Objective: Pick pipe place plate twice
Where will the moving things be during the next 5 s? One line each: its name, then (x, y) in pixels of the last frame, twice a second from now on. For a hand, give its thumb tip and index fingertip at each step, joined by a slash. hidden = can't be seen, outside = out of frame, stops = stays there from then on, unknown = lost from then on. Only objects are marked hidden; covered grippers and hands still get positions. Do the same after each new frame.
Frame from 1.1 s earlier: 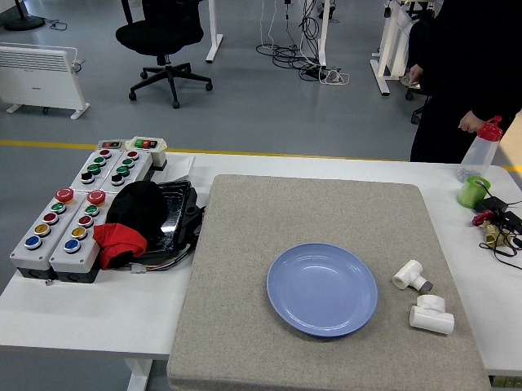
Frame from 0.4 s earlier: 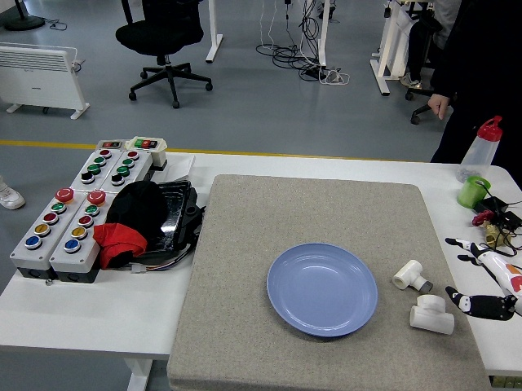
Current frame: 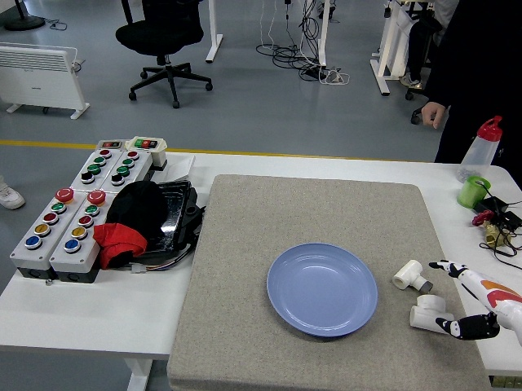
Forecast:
large white pipe tee: (431, 315) (431, 315) (431, 315) (430, 314) (422, 289) (354, 260) (307, 276) (298, 288) stops
clear bottle with red cap: (480, 152) (480, 152) (483, 153) (501, 165) (494, 179) stops
green cup: (473, 191) (473, 191) (473, 191) (498, 226) (506, 236) stops
brass valve with red handle: (492, 229) (492, 229) (492, 229) (513, 267) (517, 275) (517, 273) (517, 273) (517, 273) hidden hidden (517, 273)
black power adapter with cable: (502, 221) (502, 221) (502, 221) (518, 261) (517, 297) hidden (517, 297) (517, 297) hidden hidden hidden
robot hand: (436, 320)/(430, 264) (431, 335)/(421, 279) (434, 340)/(425, 288) (434, 334)/(425, 291) (424, 309)/(414, 268) (359, 279)/(343, 240) (314, 294)/(297, 256) (304, 303)/(281, 253) (348, 262)/(338, 203) (391, 279)/(385, 224) (402, 293)/(397, 243)
human hand on the left: (436, 128)/(429, 125) (477, 116)/(450, 133) (501, 160)/(465, 167) (520, 169)/(482, 177) (515, 186)/(475, 190) (493, 145)/(479, 152) outside outside outside outside outside
human hand on the right: outside outside (462, 185)/(465, 211) (491, 215)/(493, 247) (497, 226)/(499, 253) outside outside outside outside outside outside

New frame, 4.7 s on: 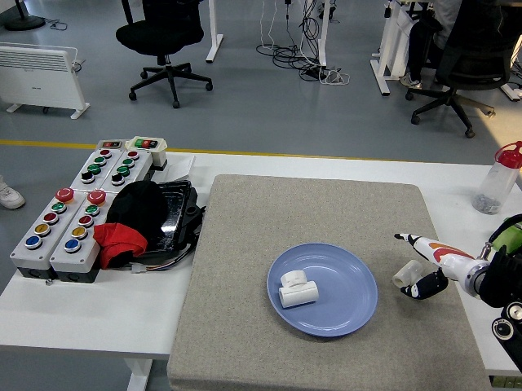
white pipe fitting with gray cap: (412, 277) (412, 277) (409, 278) (407, 268) (375, 263) (354, 276) (341, 290) stops
robot hand: (401, 289)/(395, 235) (403, 296)/(398, 248) (403, 289)/(397, 254) (402, 278)/(395, 249) (372, 274)/(360, 244) (353, 288)/(336, 256) (342, 302)/(322, 264) (350, 277)/(338, 225) (418, 209)/(420, 168) (499, 228)/(491, 199) (510, 270)/(496, 231)
human hand on the left: outside outside outside (490, 144)/(484, 140) (478, 149)/(473, 145) (477, 154)/(471, 151) (477, 155)/(471, 152) (470, 141)/(465, 137) (474, 129)/(471, 125) (472, 122)/(469, 121) (453, 131)/(450, 129)

